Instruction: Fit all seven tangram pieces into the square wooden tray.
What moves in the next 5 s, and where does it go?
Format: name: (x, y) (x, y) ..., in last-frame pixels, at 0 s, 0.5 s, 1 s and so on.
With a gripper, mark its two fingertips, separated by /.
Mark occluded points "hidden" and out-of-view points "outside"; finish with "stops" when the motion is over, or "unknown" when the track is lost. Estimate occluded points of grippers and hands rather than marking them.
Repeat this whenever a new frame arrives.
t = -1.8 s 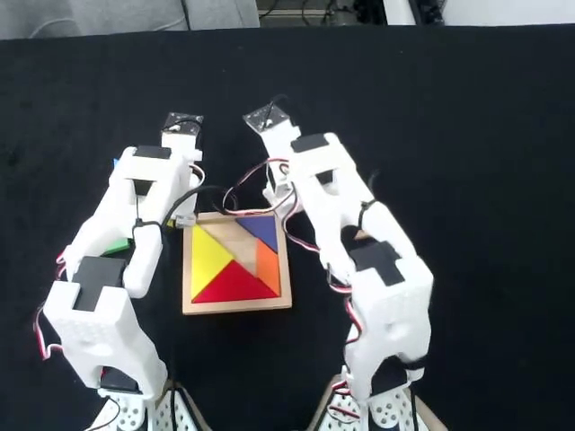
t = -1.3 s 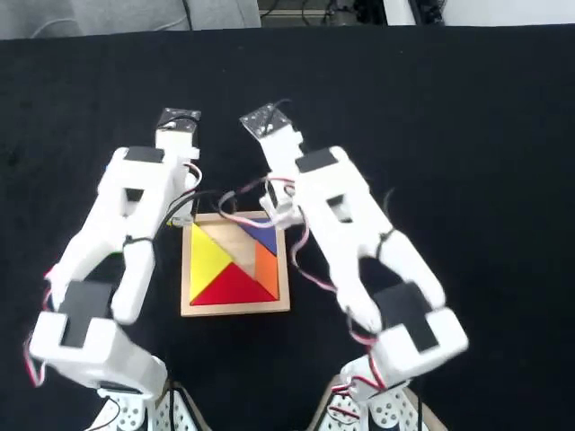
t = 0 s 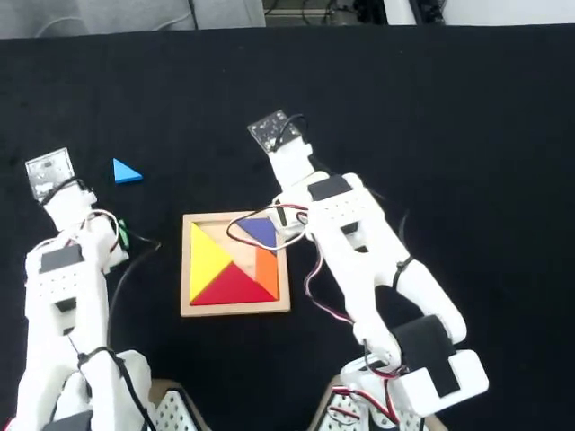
small tan wooden triangle: hidden hidden hidden hidden hidden hidden hidden (367, 218) (365, 230) (364, 244) (364, 244)
left gripper: (102, 241)/(113, 235) (101, 238)/(134, 232) (93, 233)/(131, 224) (104, 238)/(144, 228) (127, 247)/(168, 240) stops
right gripper: (307, 221)/(316, 215) (307, 221)/(316, 215) (307, 221)/(316, 215) (368, 208)/(379, 206) (388, 230)/(399, 226) (386, 224)/(398, 219) (384, 217)/(397, 213) (382, 211)/(395, 206) (385, 227)/(400, 217) (382, 242)/(397, 223) (377, 247)/(387, 221)

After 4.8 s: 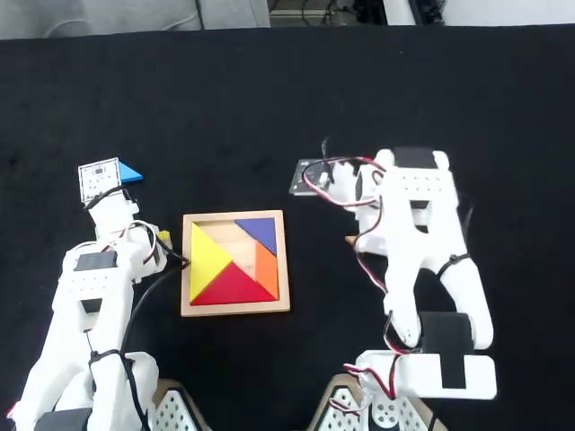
small tan wooden triangle: (364, 244) (364, 244) (364, 244) (364, 244) (364, 244) (364, 244) (364, 244) (364, 243) hidden hidden (255, 238)
left gripper: (127, 247)/(169, 239) (127, 247)/(169, 239) (127, 247)/(170, 239) (127, 247)/(170, 239) (127, 247)/(170, 238) (127, 245)/(170, 235) (128, 245)/(171, 236) (130, 245)/(173, 236) (130, 245)/(173, 236) (115, 250)/(148, 238) (101, 254)/(123, 240)
right gripper: (377, 247)/(388, 221) (376, 248)/(385, 221) (376, 248)/(384, 220) (378, 248)/(386, 219) (372, 254)/(376, 225) (370, 258)/(370, 229) (367, 256)/(367, 233) (359, 248)/(362, 229) (341, 233)/(349, 216) (294, 235)/(307, 222) (248, 243)/(266, 232)

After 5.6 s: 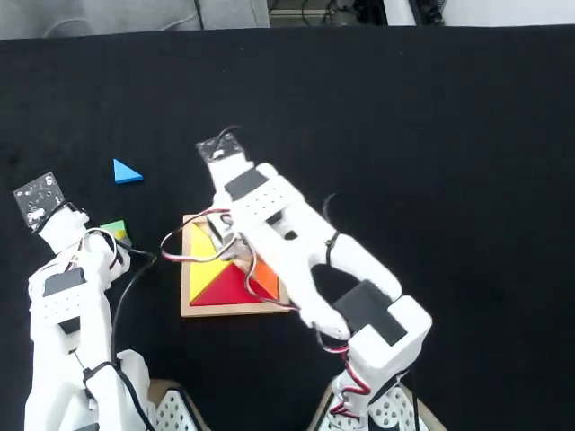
left gripper: (102, 253)/(126, 239) (102, 253)/(126, 239) (102, 253)/(126, 239) (102, 253)/(126, 239) (102, 253)/(126, 239) (102, 253)/(126, 239) (102, 253)/(126, 239) (102, 253)/(126, 239) (102, 253)/(126, 239) (95, 241)/(141, 233) (86, 235)/(139, 223)
right gripper: (233, 257)/(252, 247) (233, 252)/(255, 250) (233, 254)/(257, 251) (232, 252)/(256, 247) (230, 250)/(256, 242) (228, 247)/(255, 237) (224, 245)/(251, 235) (223, 247)/(250, 236) (252, 211)/(278, 202) (349, 201)/(372, 203) (358, 203)/(380, 207)

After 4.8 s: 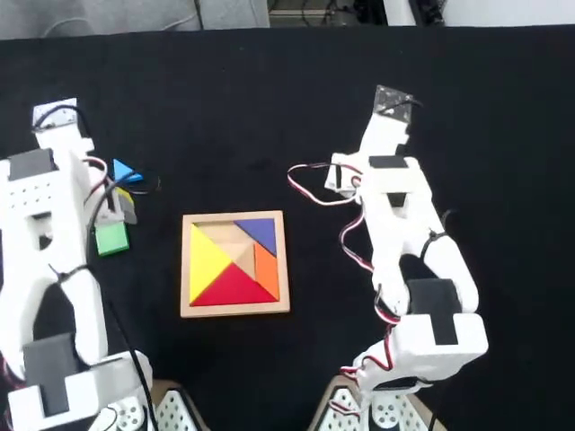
green square: (111, 237) (111, 237) (111, 237) (111, 237) (110, 238) (115, 236) (129, 230) (177, 233) (224, 236) (226, 237) (228, 239)
left gripper: (86, 232)/(137, 223) (84, 241)/(143, 224) (90, 245)/(146, 228) (90, 247)/(140, 234) (90, 247)/(133, 238) (96, 244)/(137, 236) (111, 235)/(151, 233) (161, 231)/(194, 242) (210, 226)/(236, 251) (212, 227)/(238, 251) (213, 228)/(241, 253)
right gripper: (358, 203)/(380, 207) (358, 203)/(380, 207) (358, 203)/(380, 207) (358, 203)/(380, 207) (358, 203)/(380, 207) (358, 203)/(380, 207) (358, 203)/(380, 207) (371, 203)/(393, 207) (385, 203)/(405, 208) stops

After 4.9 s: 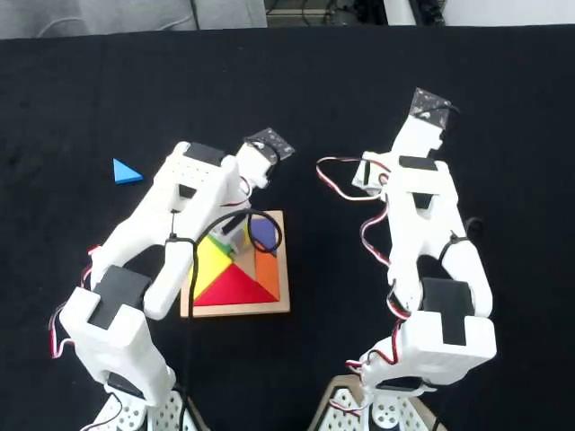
left gripper: (213, 228)/(239, 252) (214, 229)/(251, 257) (193, 208)/(229, 224) (190, 213)/(224, 228) (169, 201)/(205, 212) (136, 179)/(176, 182) (96, 157)/(137, 149) (86, 170)/(120, 160) (68, 179)/(111, 175) (98, 180)/(142, 194) (103, 181)/(144, 203)

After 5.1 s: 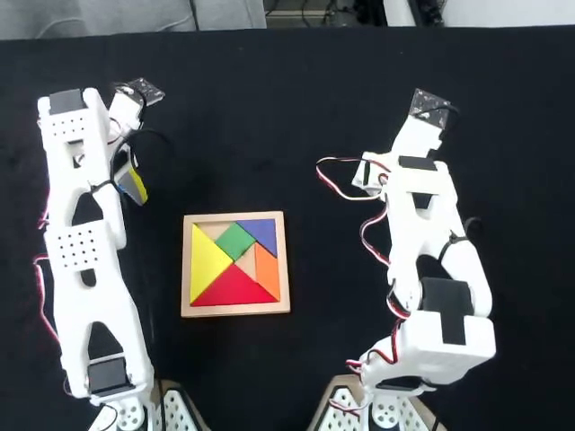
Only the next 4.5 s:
small light blue triangle: (119, 183) (118, 183) (117, 183) (116, 184) (98, 187) (85, 189) (84, 189) (88, 189) (101, 192) (104, 194)
left gripper: (102, 181)/(142, 205) (104, 181)/(141, 202) (106, 181)/(140, 198) (112, 181)/(138, 193) (117, 177)/(138, 187) (69, 184)/(88, 186) (42, 195)/(61, 193) (57, 191)/(76, 186) (74, 207)/(98, 210) (95, 166)/(115, 166)

